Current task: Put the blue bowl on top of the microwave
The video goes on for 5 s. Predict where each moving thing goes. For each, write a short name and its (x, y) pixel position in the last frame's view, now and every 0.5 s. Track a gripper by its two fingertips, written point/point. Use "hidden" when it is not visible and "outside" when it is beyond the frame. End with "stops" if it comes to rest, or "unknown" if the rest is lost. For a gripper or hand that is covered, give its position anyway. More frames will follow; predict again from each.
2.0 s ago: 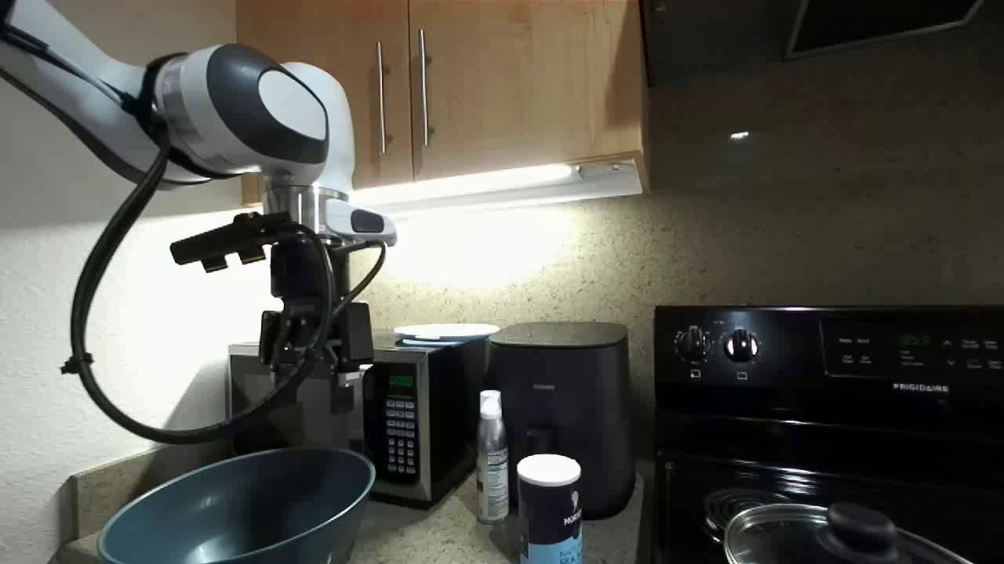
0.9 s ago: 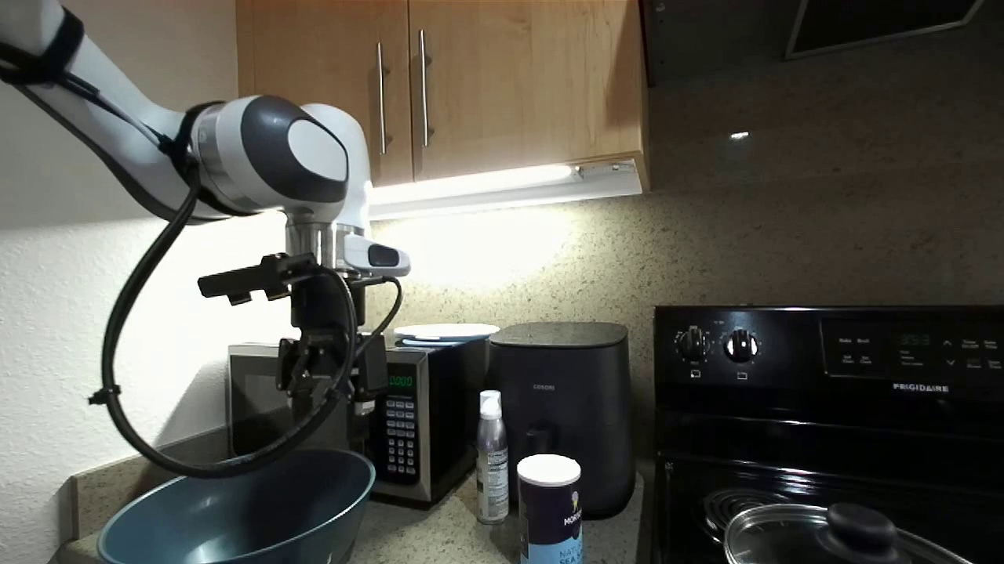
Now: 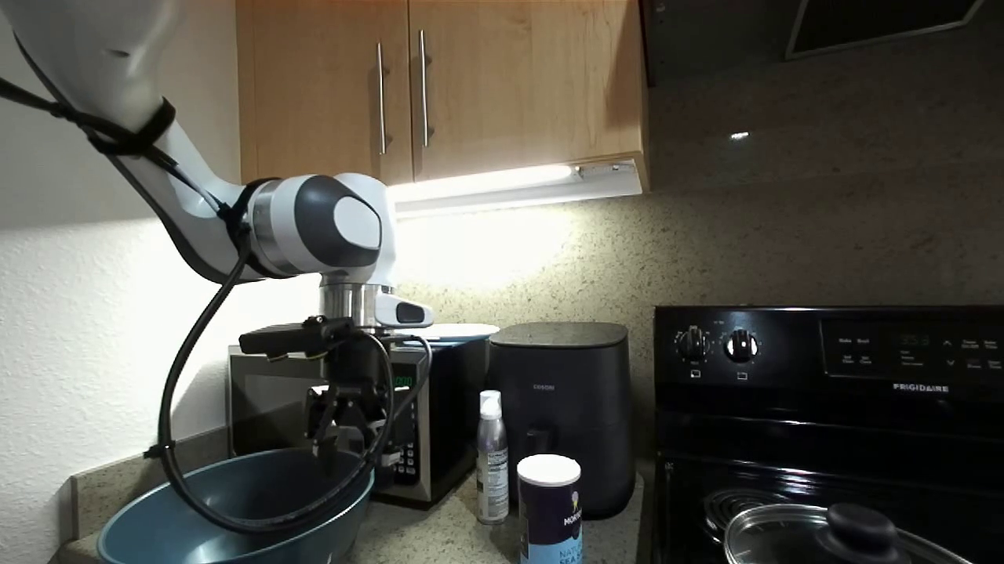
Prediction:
blue bowl: (238, 517) (238, 517) (238, 517) (239, 518) (240, 521) (240, 519) (240, 517) (241, 514) (253, 489) (263, 475) (260, 431)
gripper: (382, 490)/(330, 481) (388, 536)/(324, 527) (394, 551)/(328, 542) (379, 556)/(336, 550) (362, 558)/(352, 556) (360, 534)/(354, 533) (346, 487)/(341, 486) (344, 487)/(339, 486) (350, 443)/(345, 443) (358, 434)/(354, 434) (351, 385)/(346, 385)

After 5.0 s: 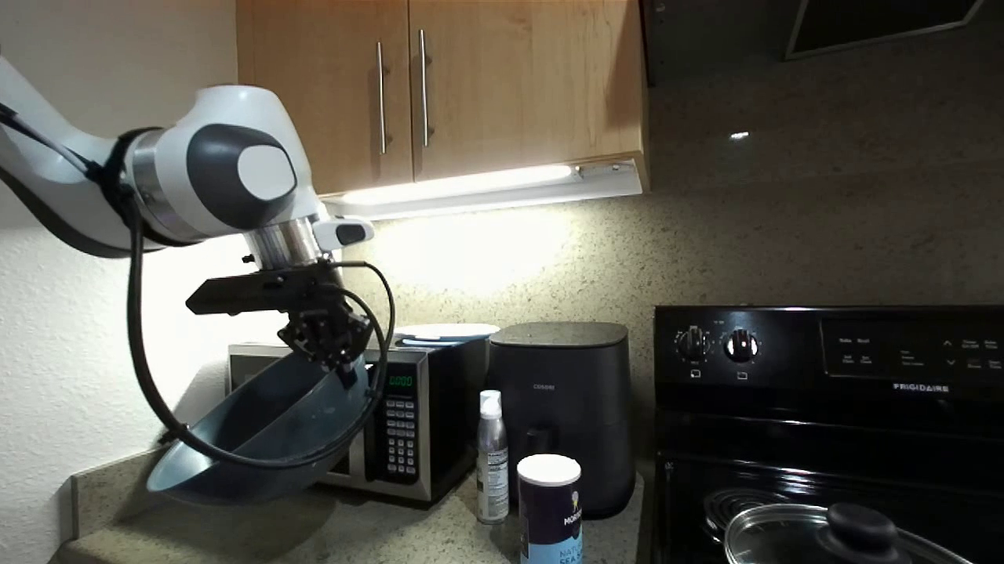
blue bowl: (260, 431) (272, 338) (268, 328) (263, 323) (259, 319) (259, 310) (263, 295) (252, 286) (220, 286) (242, 279) (256, 271)
gripper: (351, 385)/(346, 385) (346, 298)/(341, 298) (343, 299)/(339, 299) (332, 274)/(328, 275) (329, 272)/(325, 273) (327, 274)/(323, 274) (322, 243)/(318, 243) (331, 251)/(328, 252) (300, 263)/(297, 263) (319, 265)/(315, 264) (328, 255)/(324, 255)

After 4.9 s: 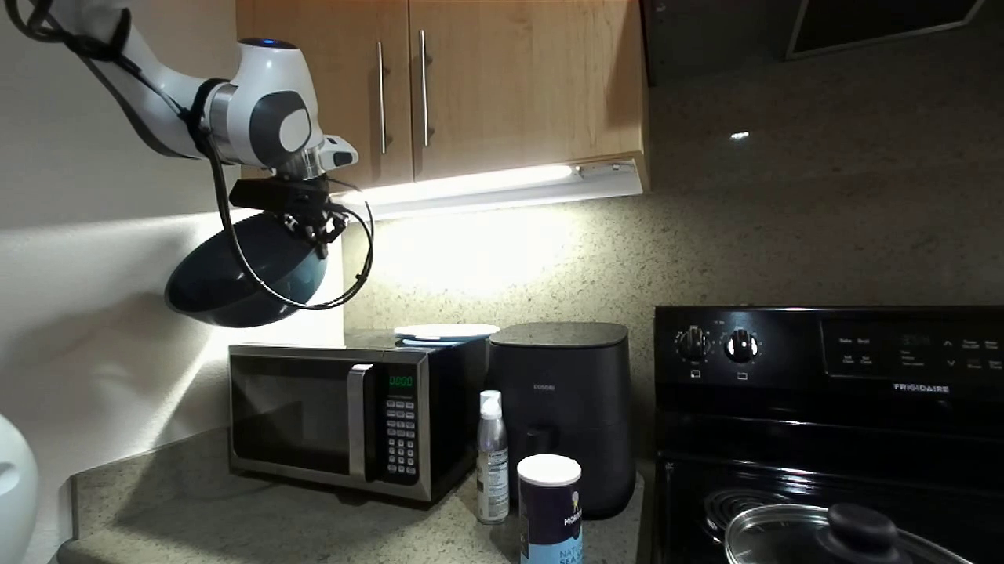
blue bowl: (248, 271) (311, 272) (296, 286) (272, 290) (284, 298) (298, 304) (300, 305) (302, 305) (307, 304) (318, 305) (323, 312)
gripper: (324, 257)/(321, 256) (370, 261)/(367, 260) (363, 284)/(361, 283) (327, 290)/(324, 289) (338, 303)/(336, 301) (353, 301)/(351, 299) (350, 301)/(348, 300) (348, 305)/(346, 304) (356, 306)/(354, 304) (367, 309)/(365, 307) (395, 311)/(377, 306)

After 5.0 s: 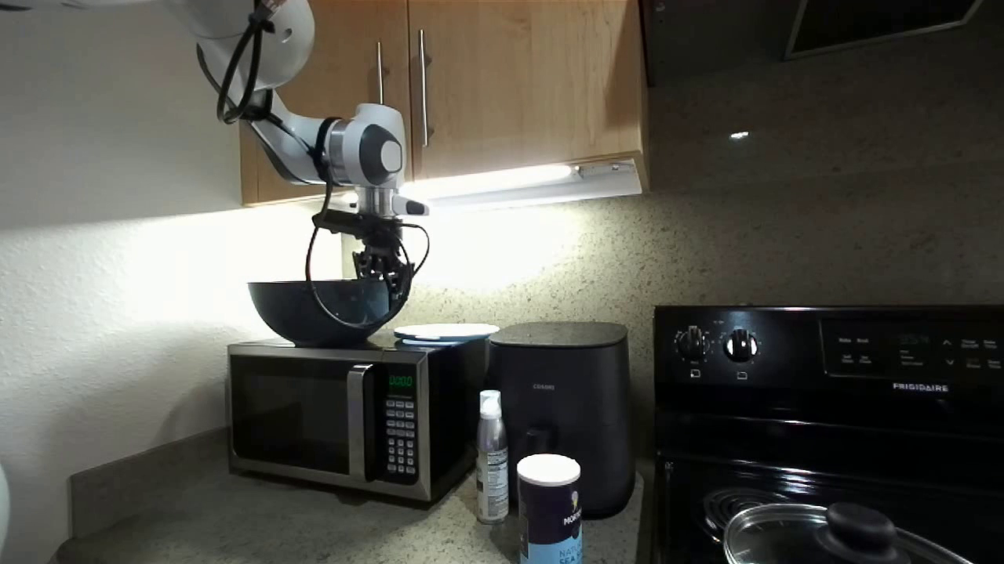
gripper: (395, 311)/(377, 306) (405, 309)/(377, 301) (404, 306)/(372, 298) (371, 296)/(335, 285) (366, 296)/(330, 285) (380, 291)/(344, 283) (392, 282)/(358, 276) (391, 274)/(356, 268) (391, 271)/(356, 265) stops

